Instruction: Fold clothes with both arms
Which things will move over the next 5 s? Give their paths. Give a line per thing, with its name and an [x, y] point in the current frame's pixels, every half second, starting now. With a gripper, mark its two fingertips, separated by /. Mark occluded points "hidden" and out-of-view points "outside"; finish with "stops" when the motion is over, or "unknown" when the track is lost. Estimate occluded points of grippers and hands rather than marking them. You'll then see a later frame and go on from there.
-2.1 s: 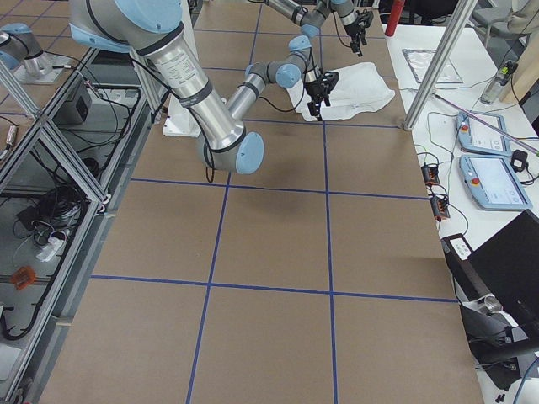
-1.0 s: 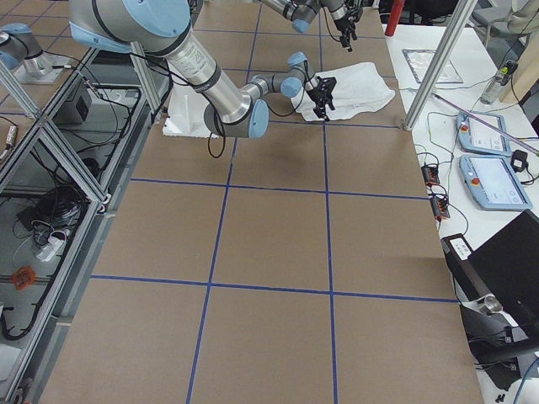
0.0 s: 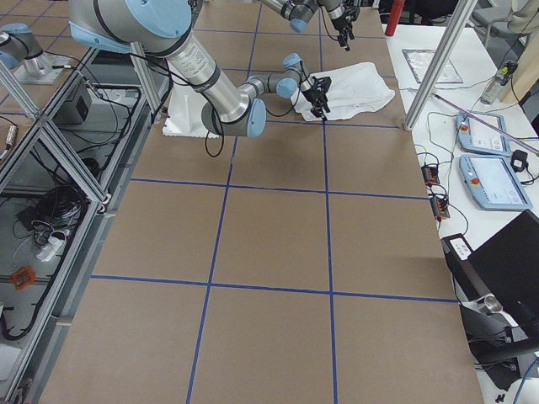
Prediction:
white shirt: [344, 93] [344, 93] [339, 98] [333, 105] [327, 111] [319, 118] [315, 120] stops
robot's right gripper: [328, 113]/[325, 120] [328, 116]/[326, 120] [328, 114]/[328, 114] [324, 117]/[324, 117] [299, 131]/[299, 131] [283, 133]/[283, 133] [293, 117]/[290, 128] [307, 107]/[305, 117] [307, 113]/[307, 120] [304, 119]/[304, 119] [301, 124]/[301, 125]

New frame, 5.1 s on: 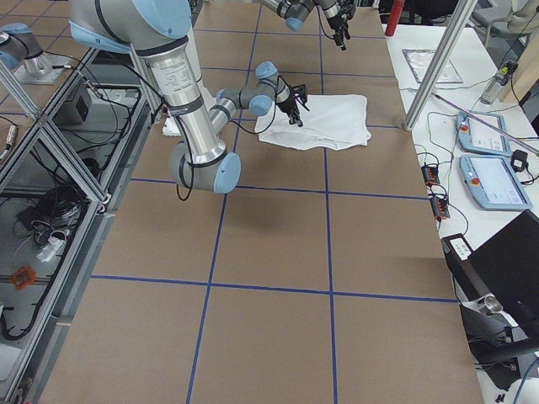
robot's left gripper: [348, 41]/[344, 51] [348, 42]/[343, 52] [341, 47]/[336, 55] [311, 74]/[308, 79] [287, 90]/[286, 96] [274, 93]/[272, 98] [271, 93]/[270, 99] [268, 95]/[266, 100] [265, 97]/[264, 102] [265, 98]/[265, 98] [265, 97]/[265, 97]
robot's right gripper: [301, 126]/[301, 126] [307, 128]/[307, 132] [305, 116]/[304, 131] [294, 120]/[293, 137] [291, 125]/[290, 143] [291, 125]/[290, 143] [291, 125]/[290, 143] [291, 125]/[290, 143] [291, 125]/[290, 143] [290, 126]/[287, 143] [284, 119]/[275, 134]

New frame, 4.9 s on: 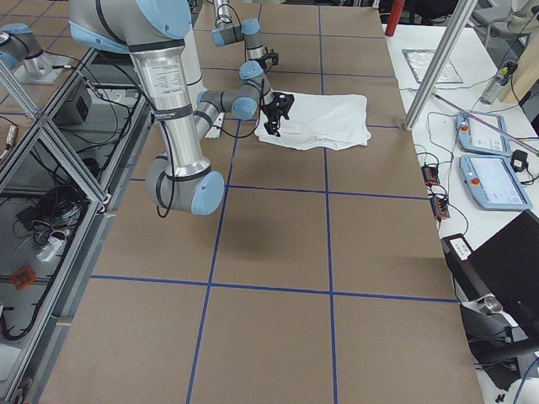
white shirt: [315, 120] [315, 120] [315, 120] [315, 120] [315, 120] [315, 120] [316, 120] [311, 119] [304, 118] [298, 117] [300, 115]
robot's left gripper: [265, 97]/[265, 97] [265, 96]/[265, 96] [264, 96]/[264, 96] [264, 96]/[264, 96] [264, 96]/[264, 96] [264, 96]/[264, 96] [264, 96]/[264, 96] [263, 91]/[263, 91] [252, 65]/[252, 66] [260, 64]/[260, 64] [295, 63]/[295, 63]
robot's right gripper: [285, 119]/[277, 134] [275, 122]/[265, 136] [271, 126]/[261, 139] [269, 127]/[260, 140] [268, 130]/[259, 142] [268, 131]/[261, 141] [266, 135]/[265, 136] [267, 126]/[266, 128] [253, 105]/[252, 107] [264, 99]/[263, 101] [292, 99]/[291, 100]

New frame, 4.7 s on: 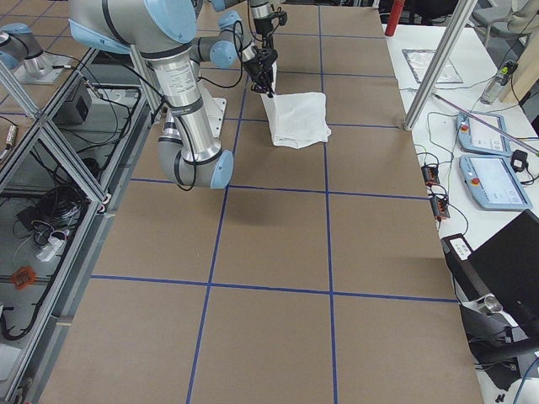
white shirt: [296, 117] [302, 114] [305, 114] [309, 115] [311, 115] stops
robot's left gripper: [272, 63]/[272, 64] [305, 66]/[305, 66] [327, 82]/[327, 82] [331, 88]/[331, 88] [335, 77]/[333, 83] [338, 68]/[334, 78] [336, 65]/[331, 75] [330, 59]/[325, 68] [315, 26]/[307, 35] outside/[300, 1] outside
robot's right gripper: [273, 97]/[272, 98] [301, 102]/[300, 104] [315, 111]/[315, 112] [321, 116]/[318, 120] [321, 104]/[313, 116] [317, 112]/[310, 123] [336, 129]/[330, 139] [350, 129]/[347, 140] [345, 133]/[347, 147] [327, 176]/[335, 196] [284, 236]/[290, 263]

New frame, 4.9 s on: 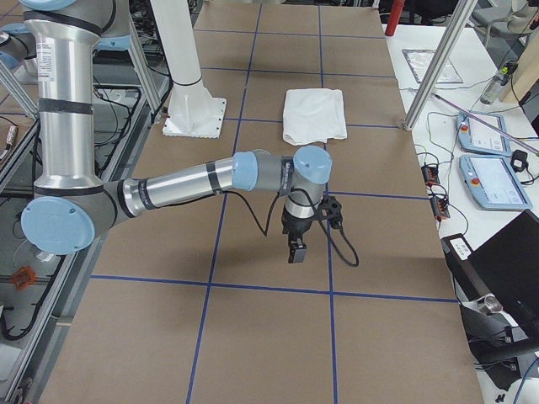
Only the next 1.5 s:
robot's right gripper: [288, 232]/[295, 258] [266, 249]/[268, 278] [262, 250]/[264, 279] [262, 250]/[263, 279]

